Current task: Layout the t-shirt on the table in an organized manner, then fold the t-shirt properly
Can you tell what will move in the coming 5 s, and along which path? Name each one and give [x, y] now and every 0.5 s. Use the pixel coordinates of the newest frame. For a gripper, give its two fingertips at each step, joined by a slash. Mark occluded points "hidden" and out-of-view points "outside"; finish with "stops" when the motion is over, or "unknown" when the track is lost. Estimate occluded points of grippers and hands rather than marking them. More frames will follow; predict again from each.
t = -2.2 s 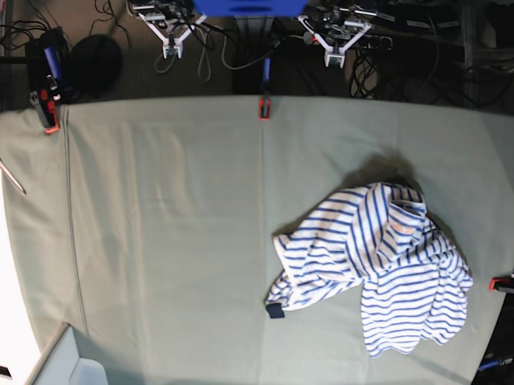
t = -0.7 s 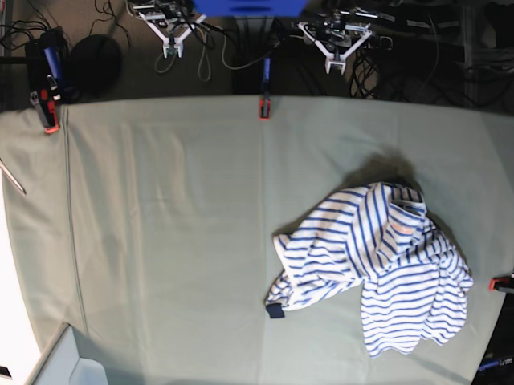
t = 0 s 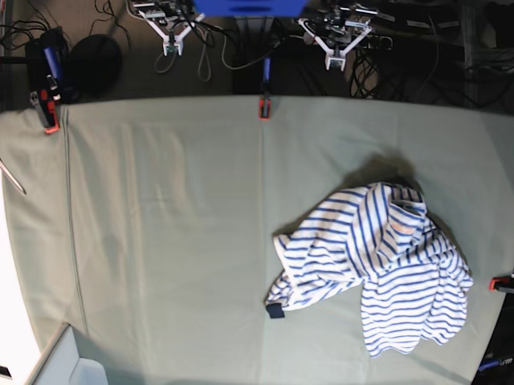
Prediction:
blue and white striped t-shirt: [384, 265] [384, 265] [384, 265] [384, 265] [384, 265] [384, 265] [384, 265] [384, 265] [384, 265] [396, 257] [410, 248]
robot's left gripper: [328, 33]/[328, 33] [333, 33]/[333, 33] [332, 29]/[332, 29] [346, 50]/[346, 50] [381, 134]/[378, 134] [397, 174]/[378, 176] [411, 209]/[393, 214] [414, 216]/[396, 222] [427, 216]/[411, 224] [407, 230]/[406, 230] outside
robot's right gripper: [184, 16]/[183, 16] [183, 19]/[181, 19] [182, 18]/[180, 18] [176, 29]/[175, 29] [150, 105]/[148, 105] [161, 155]/[145, 155] [185, 149]/[162, 152] [183, 149]/[160, 152] [183, 144]/[160, 147] [183, 145]/[161, 148] [185, 157]/[162, 160]

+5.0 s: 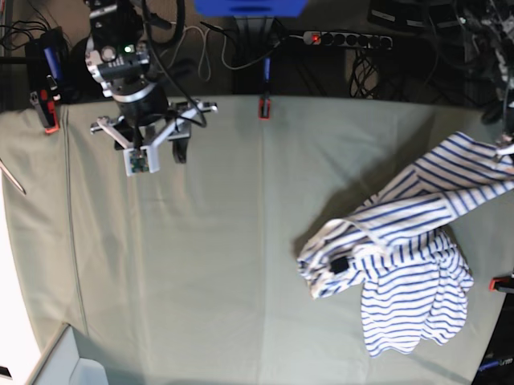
blue and white striped t-shirt: [410, 248] [410, 253] [398, 269] [344, 245] [336, 233] [331, 226] [331, 226] [331, 226] [327, 226] [329, 241] [327, 246]
robot's left gripper: outside outside [364, 236]/[362, 236] [178, 170]/[177, 169] [242, 173]/[203, 146] [429, 204]/[397, 222] [435, 207]/[411, 233] [428, 225]/[421, 232] [457, 329]/[456, 330] outside outside
robot's right gripper: [185, 157]/[162, 160] [232, 189]/[208, 195] [156, 193]/[132, 196] [78, 191]/[57, 187] [89, 209]/[64, 204] [143, 214]/[113, 215] [144, 196]/[114, 197] [145, 190]/[115, 191] [135, 185]/[106, 186] [116, 178]/[88, 177] [102, 165]/[75, 163]

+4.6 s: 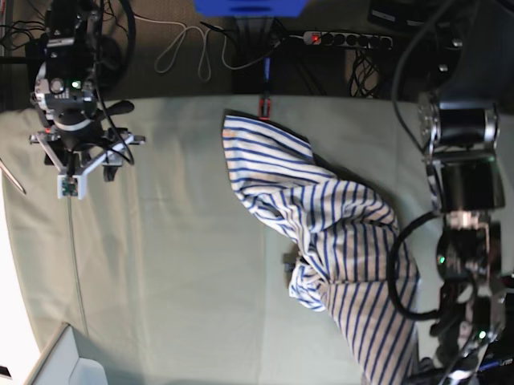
blue and white striped t-shirt: [329, 245] [326, 247] [326, 247] [327, 247] [327, 247] [344, 242] [369, 227] [373, 224] [373, 224] [353, 246] [284, 250]
robot's left gripper: outside outside [411, 325]/[388, 337] [412, 213]/[394, 227] [397, 218]/[385, 228] [434, 208]/[433, 209] [473, 184]/[473, 185] [474, 179]/[473, 180] [473, 179]/[472, 180] [453, 212]/[452, 213] [313, 218]/[312, 219]
robot's right gripper: [112, 177]/[84, 175] [103, 165]/[75, 163] [124, 168]/[96, 168] [140, 165]/[111, 167] [192, 153]/[163, 159] [245, 165]/[218, 171] [262, 166]/[235, 172] [315, 161]/[289, 173] [311, 160]/[287, 172] [255, 194]/[253, 195] [100, 226]/[98, 226]

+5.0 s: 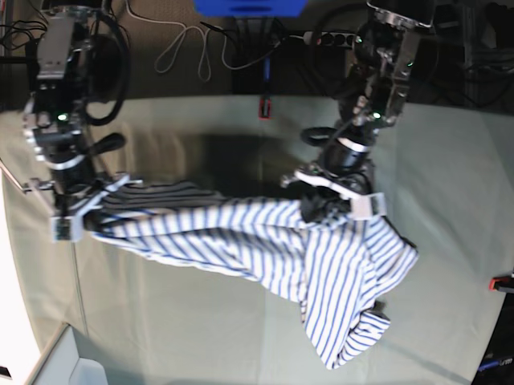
blue and white striped t-shirt: [284, 250] [257, 242] [246, 239] [246, 247] [263, 253] [286, 252] [291, 247] [295, 242] [299, 237] [300, 237] [302, 241]
robot's left gripper: [313, 218]/[312, 219] [316, 221]/[287, 220] [376, 232]/[354, 245] [371, 234]/[370, 234] [431, 333]/[430, 334] [475, 238]/[474, 238] [455, 231]/[446, 242] [478, 177]/[458, 202] [457, 187]/[434, 210] [447, 182]/[447, 183] outside
robot's right gripper: [100, 226]/[98, 226] [44, 224]/[42, 224] [46, 221]/[43, 221] [46, 218]/[44, 218] [38, 253]/[36, 253] [60, 229]/[57, 230] [99, 237]/[97, 237] [103, 234]/[100, 234] [109, 224]/[106, 224] [108, 225]/[105, 225] [98, 216]/[95, 217]

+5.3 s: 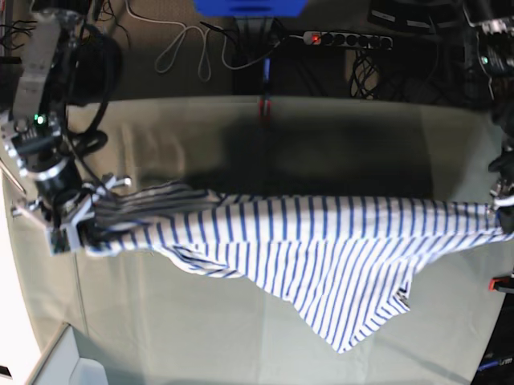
blue and white striped t-shirt: [304, 245] [274, 324] [251, 380] [245, 362] [256, 313] [267, 263] [272, 236] [271, 241] [271, 241] [271, 239] [271, 229]
robot's left gripper: [510, 227]/[510, 228] outside outside [449, 355]/[448, 356] [486, 221]/[485, 222] [502, 185]/[501, 186] [492, 155]/[491, 156] [494, 170]/[493, 171] [488, 171]/[488, 172] [488, 169]/[488, 170] [490, 157]/[489, 157]
robot's right gripper: [94, 237]/[91, 238] outside outside [84, 310]/[82, 310] [100, 197]/[97, 198] [101, 152]/[98, 154] [107, 172]/[105, 173] [91, 180]/[65, 185] [125, 142]/[99, 146] [129, 123]/[127, 123] [114, 92]/[112, 93]

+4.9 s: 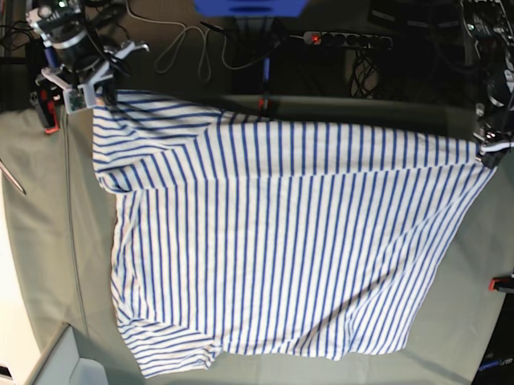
blue and white striped t-shirt: [271, 229] [271, 225] [269, 227] [271, 244] [262, 259] [264, 261] stops
robot's left gripper: [491, 161]/[491, 162] [487, 158]/[487, 159] [502, 164]/[502, 165] [494, 197]/[494, 198] [486, 239]/[485, 240] [472, 261]/[471, 263] [472, 265]/[465, 281] [470, 218]/[462, 233] [464, 207]/[454, 221] [452, 213]/[451, 214] [455, 208]/[454, 209]
robot's right gripper: [114, 101]/[112, 102] [116, 81]/[114, 82] [86, 98]/[84, 98] [84, 159]/[82, 159] [104, 212]/[101, 213] [118, 251]/[116, 252] [126, 257]/[113, 258] [117, 215]/[96, 219] [120, 182]/[99, 186] [124, 179]/[103, 183] [148, 182]/[125, 185]

